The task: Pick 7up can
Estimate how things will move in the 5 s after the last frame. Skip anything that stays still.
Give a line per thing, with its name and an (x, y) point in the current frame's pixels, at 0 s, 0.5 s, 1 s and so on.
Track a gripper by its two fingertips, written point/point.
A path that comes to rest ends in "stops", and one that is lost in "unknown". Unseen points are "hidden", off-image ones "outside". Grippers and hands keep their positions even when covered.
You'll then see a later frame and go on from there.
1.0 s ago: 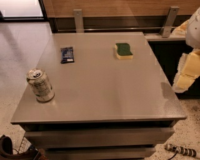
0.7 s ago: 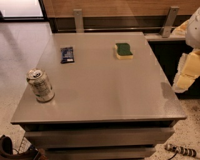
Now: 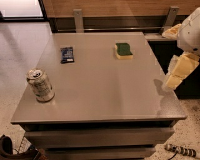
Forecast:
robot gripper: (163, 35)/(165, 89) (148, 36)/(148, 86) (134, 40)/(132, 85) (128, 43)/(125, 87) (121, 45)/(119, 89) (110, 48)/(109, 90) (93, 53)/(92, 91) (79, 56)/(77, 92) (67, 57)/(64, 93) (60, 59)/(56, 96) (53, 62)/(49, 99)

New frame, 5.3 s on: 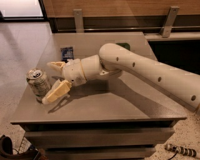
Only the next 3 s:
silver 7up can: (41, 85) (40, 85) (39, 84) (38, 84) (37, 84) (31, 75) (26, 65)
robot gripper: (48, 64)/(44, 102) (43, 68)/(39, 97) (38, 72)/(34, 92) (37, 72)/(33, 92) (36, 72)/(32, 93) (31, 62)/(27, 84) (26, 52)/(22, 75)

